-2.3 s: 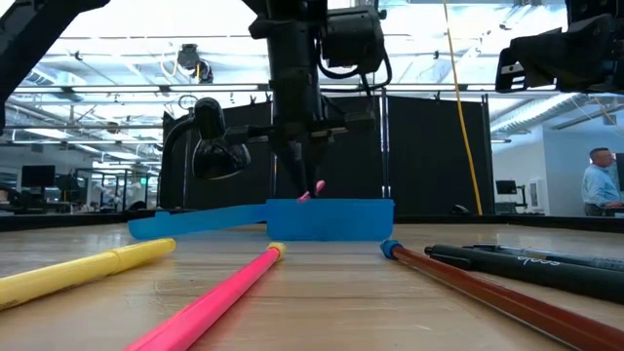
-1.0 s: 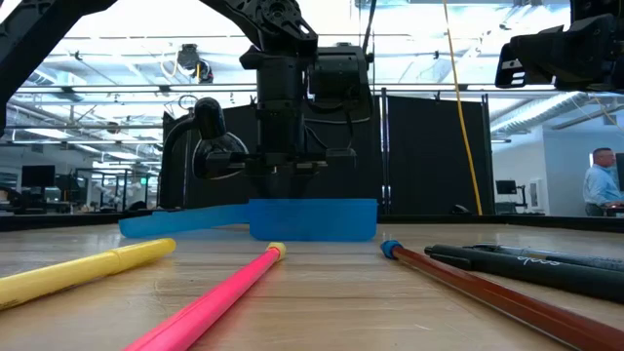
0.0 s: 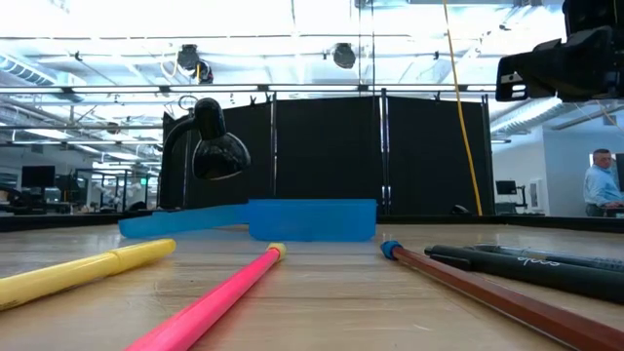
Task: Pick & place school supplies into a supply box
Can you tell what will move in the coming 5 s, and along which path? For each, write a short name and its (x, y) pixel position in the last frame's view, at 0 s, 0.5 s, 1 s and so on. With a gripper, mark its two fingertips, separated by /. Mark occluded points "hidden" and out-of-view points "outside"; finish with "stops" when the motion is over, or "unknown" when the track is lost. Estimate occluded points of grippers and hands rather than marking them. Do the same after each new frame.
robot's left gripper: outside (230, 14)/(230, 14) (187, 100)/(187, 100) (190, 121)/(190, 121) (191, 109)/(191, 109) (192, 107)/(192, 107) (190, 120)/(190, 120) stops
robot's right gripper: (512, 68)/(512, 68) (512, 99)/(512, 99) (484, 108)/(484, 108) (451, 39)/(451, 39) outside (461, 24)/(461, 24) (560, 141)/(561, 142) (557, 123)/(588, 143) outside outside outside

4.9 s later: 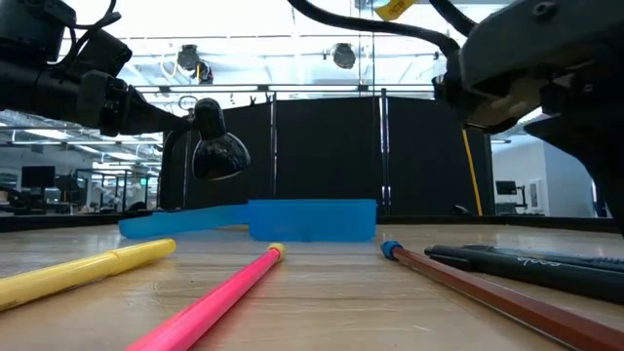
dark translucent pen: (556, 258) (553, 256) (551, 231) (451, 199) (350, 167) hidden hidden hidden hidden hidden hidden
robot's left gripper: (190, 121)/(190, 121) (189, 126)/(189, 126) (189, 125)/(189, 125) (189, 124)/(189, 124) (190, 116)/(190, 116) (191, 115)/(191, 115) (192, 107)/(192, 107) stops
robot's right gripper: outside outside (593, 235)/(596, 234) (395, 54)/(400, 59) (297, 100)/(300, 103) (313, 171)/(317, 173) (327, 192)/(330, 194) (325, 206)/(331, 209) (315, 200)/(330, 209) (316, 117)/(327, 127) (405, 65)/(405, 68)

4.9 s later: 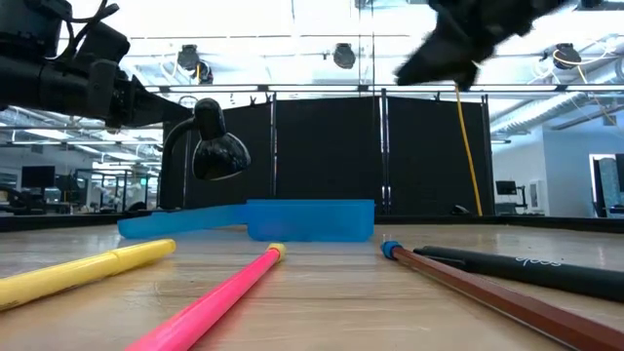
yellow pen: (76, 272) (76, 272) (76, 272) (76, 272) (76, 272) (76, 272) (76, 272) (76, 272) (78, 269) (82, 264) (139, 254)
robot's left gripper: (192, 110)/(192, 109) (190, 103)/(190, 102) (190, 107)/(190, 107) (186, 119)/(185, 119) outside outside (85, 121)/(88, 120) (112, 142)/(166, 126) (26, 297)/(91, 296) (13, 346)/(29, 348) (150, 254)/(156, 253)
robot's right gripper: (383, 58)/(386, 65) (440, 74)/(440, 74) (455, 61)/(455, 61) (470, 72)/(470, 72) (469, 76)/(469, 76) (469, 76)/(469, 76) (469, 78)/(469, 78) (469, 81)/(469, 81) (469, 82)/(469, 82) stops

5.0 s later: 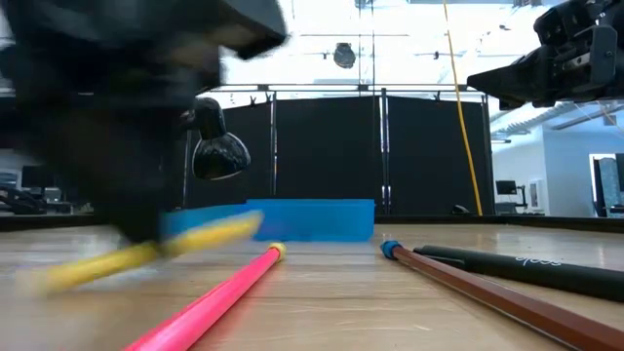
yellow pen: (139, 254) (218, 204) (296, 153) hidden hidden hidden hidden hidden hidden hidden hidden
pink pencil with yellow eraser: (207, 308) (207, 308) (207, 308) (207, 308) (207, 308) (207, 308) (207, 308) (207, 308) (207, 308) (207, 308) (155, 304)
robot's left gripper: (150, 254)/(156, 253) (282, 84)/(286, 81) (296, 155)/(300, 154) (286, 224)/(290, 223) (281, 224)/(295, 224) (286, 142)/(303, 135) (253, 85)/(253, 85) (251, 210)/(273, 203) (247, 223)/(307, 203) (253, 274)/(315, 261) (242, 294)/(274, 292)

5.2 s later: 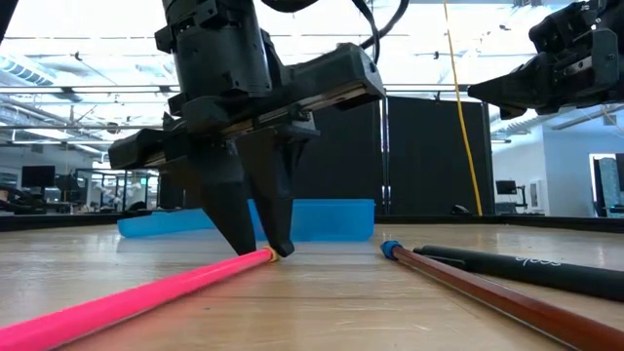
pink pencil with yellow eraser: (129, 302) (119, 275) (109, 270) (170, 239) (231, 208) (292, 176) (285, 211) (282, 227) stops
robot's left gripper: (219, 298)/(247, 297) (235, 297)/(256, 299) (222, 285)/(233, 292) (268, 241)/(272, 241) (321, 126)/(324, 124) (308, 169)/(311, 169) (299, 216)/(302, 216) (290, 214)/(306, 213) (281, 96)/(296, 90) outside outside

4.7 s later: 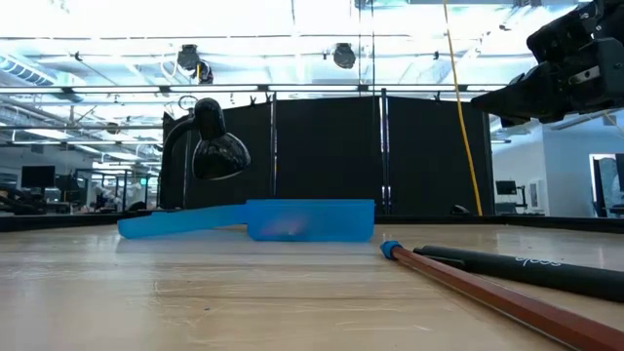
black pen with white logo: (533, 271) (533, 271) (533, 271) (533, 271) (533, 271) (533, 271) (533, 271) (533, 271) (533, 271) (589, 262) (601, 260)
robot's left gripper: outside outside (188, 17)/(188, 17) (130, 18)/(130, 18) (128, 71)/(128, 71) (150, 95)/(147, 95) (154, 99)/(153, 99) (154, 98)/(153, 98) (153, 104)/(152, 104) stops
robot's right gripper: (474, 108)/(474, 108) (470, 72)/(470, 72) (470, 56)/(470, 56) (469, 45)/(469, 45) (436, 7)/(436, 7) outside outside (483, 139)/(501, 152) (483, 211)/(511, 222) (609, 332)/(622, 316) outside

